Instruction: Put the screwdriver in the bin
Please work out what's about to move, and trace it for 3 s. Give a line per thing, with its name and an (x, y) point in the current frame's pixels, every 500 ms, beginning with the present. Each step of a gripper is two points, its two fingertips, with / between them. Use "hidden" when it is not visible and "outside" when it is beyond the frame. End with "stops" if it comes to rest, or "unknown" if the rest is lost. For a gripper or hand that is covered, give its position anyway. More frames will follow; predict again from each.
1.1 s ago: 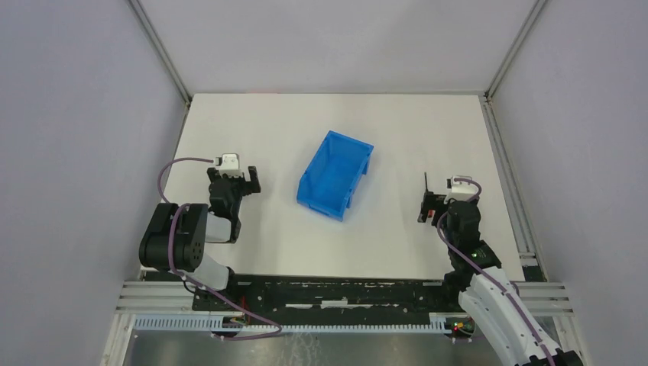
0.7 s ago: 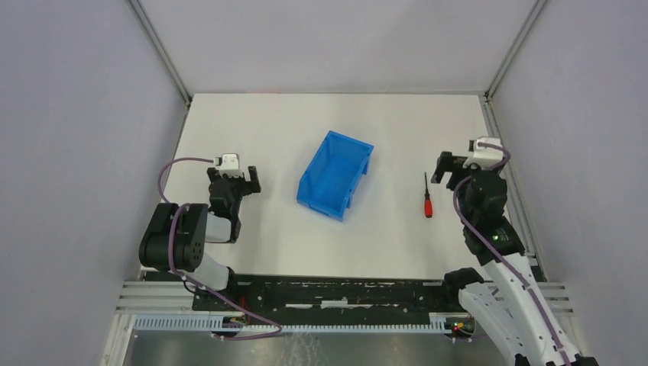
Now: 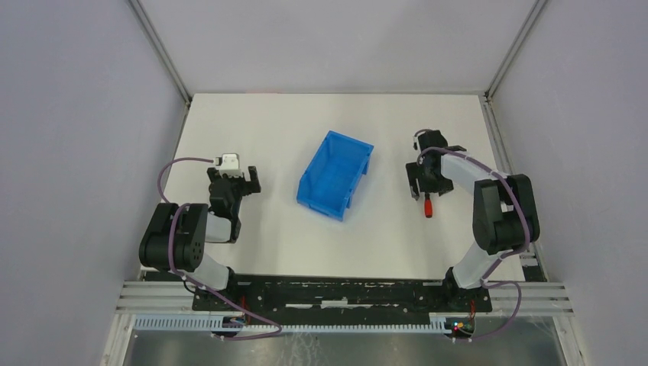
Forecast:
red-handled screwdriver: (427, 198) (418, 185) (397, 147) (349, 156) (334, 175) (327, 181) (323, 181)
right gripper: (415, 198)/(443, 193) (415, 185)/(421, 184) (394, 148)/(401, 147) (346, 158)/(353, 157) (332, 175)/(339, 174) (328, 166)/(348, 165) (364, 160)/(398, 160)

